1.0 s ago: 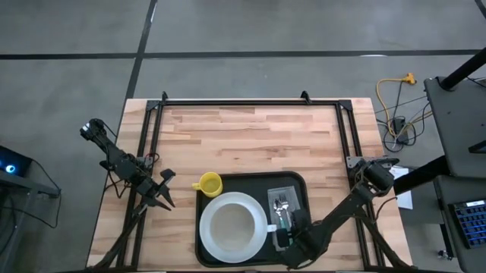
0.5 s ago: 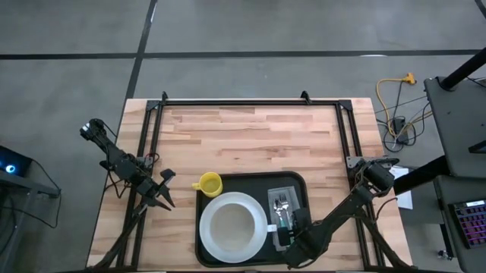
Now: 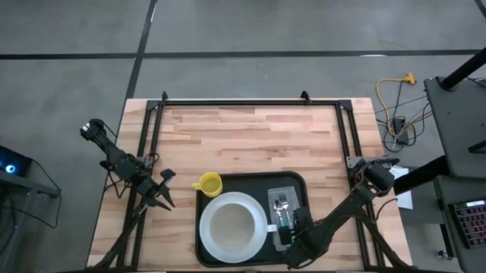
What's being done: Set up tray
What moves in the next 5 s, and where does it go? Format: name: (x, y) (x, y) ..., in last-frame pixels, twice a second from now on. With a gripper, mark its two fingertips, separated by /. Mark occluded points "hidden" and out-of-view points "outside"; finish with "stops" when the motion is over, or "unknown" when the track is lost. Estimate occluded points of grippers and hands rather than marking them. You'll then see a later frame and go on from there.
robot's right gripper: (302, 227)/(303, 227) (297, 232)/(297, 232) (275, 210)/(275, 210) (268, 190)/(268, 190) (291, 176)/(291, 175) (296, 170)/(296, 170) (293, 169)/(293, 169) (290, 168)/(291, 167) (292, 179)/(292, 178) (289, 176)/(289, 174) (291, 158)/(291, 157)

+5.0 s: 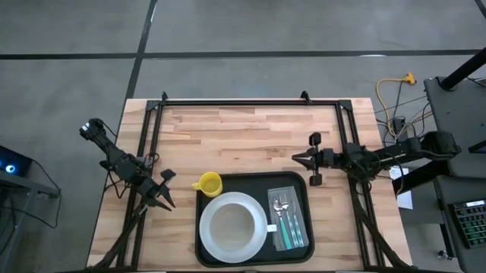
robot's right gripper: (291, 158)/(291, 157) (296, 159)/(296, 158) (302, 161)/(302, 160) (308, 163)/(308, 162) (307, 167)/(307, 166) stops

